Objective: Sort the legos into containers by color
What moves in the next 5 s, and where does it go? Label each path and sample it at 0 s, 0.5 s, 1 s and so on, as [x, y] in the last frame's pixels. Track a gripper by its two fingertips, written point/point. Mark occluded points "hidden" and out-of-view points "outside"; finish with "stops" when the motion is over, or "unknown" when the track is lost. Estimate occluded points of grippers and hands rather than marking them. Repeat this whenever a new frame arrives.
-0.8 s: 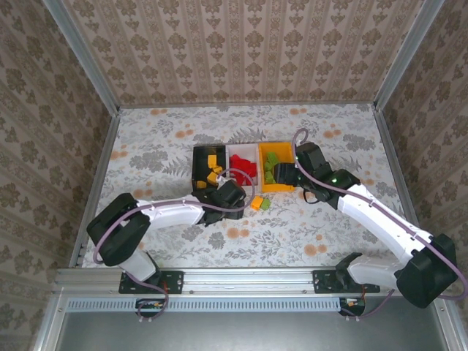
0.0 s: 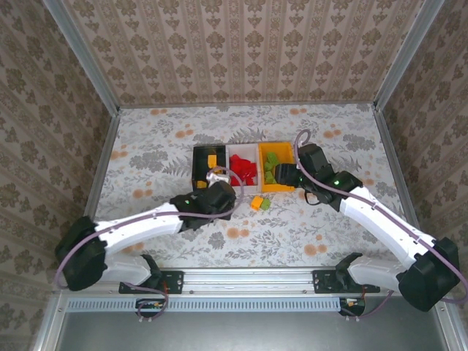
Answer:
green lego brick: [265, 204] [265, 204] [265, 204] hidden hidden hidden hidden hidden hidden [284, 171] [284, 171]
robot's left gripper: [220, 201]/[228, 202] [203, 165]/[211, 165] [205, 159]/[227, 160] [200, 186]/[226, 187] [195, 194]/[220, 193] [193, 195]/[218, 193] [193, 198]/[218, 197] [197, 203]/[221, 202] [197, 203]/[221, 201] [190, 203]/[214, 201] [189, 205]/[213, 203]
robot's right gripper: [279, 171]/[298, 171] [282, 179]/[301, 180] [272, 196]/[290, 196] [262, 203]/[279, 204] [274, 203]/[288, 205] [273, 203]/[284, 203] [280, 191]/[285, 191] [270, 164]/[276, 164] [263, 163]/[281, 165] [251, 200]/[272, 201] [250, 199]/[266, 201]

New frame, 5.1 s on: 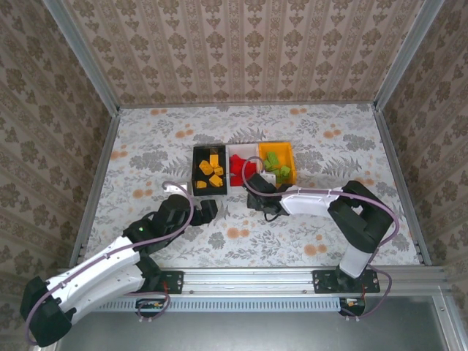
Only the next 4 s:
robot's left gripper: [189, 205]/[212, 203] [184, 206]/[208, 203] [180, 213]/[204, 209] [176, 210]/[199, 206] [150, 187]/[176, 178] [140, 168]/[166, 165] [141, 171]/[166, 171] [135, 167]/[161, 164] [135, 167]/[161, 164]
robot's right gripper: [254, 199]/[265, 200] [250, 197]/[258, 196] [202, 172]/[212, 170] [206, 168]/[225, 164] [262, 170]/[290, 169] [287, 167]/[315, 171] [302, 162]/[330, 169] [326, 165]/[353, 170] [318, 163]/[344, 165]

